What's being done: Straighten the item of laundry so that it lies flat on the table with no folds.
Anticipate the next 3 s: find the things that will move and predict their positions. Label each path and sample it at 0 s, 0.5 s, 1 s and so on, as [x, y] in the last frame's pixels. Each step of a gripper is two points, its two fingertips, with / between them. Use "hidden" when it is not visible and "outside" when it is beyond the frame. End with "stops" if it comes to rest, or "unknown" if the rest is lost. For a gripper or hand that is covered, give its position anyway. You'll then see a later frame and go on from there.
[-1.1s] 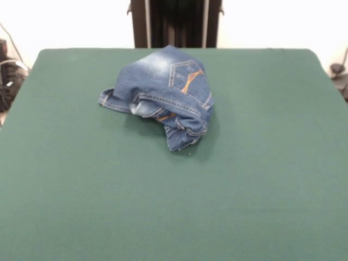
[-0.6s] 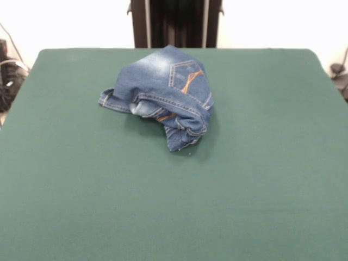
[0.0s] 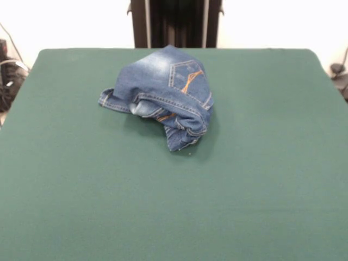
gripper: outside outside [231, 6]/[231, 6] [228, 27]/[228, 27] [223, 36]/[223, 36] [212, 37]/[212, 37] [180, 38]/[180, 38]

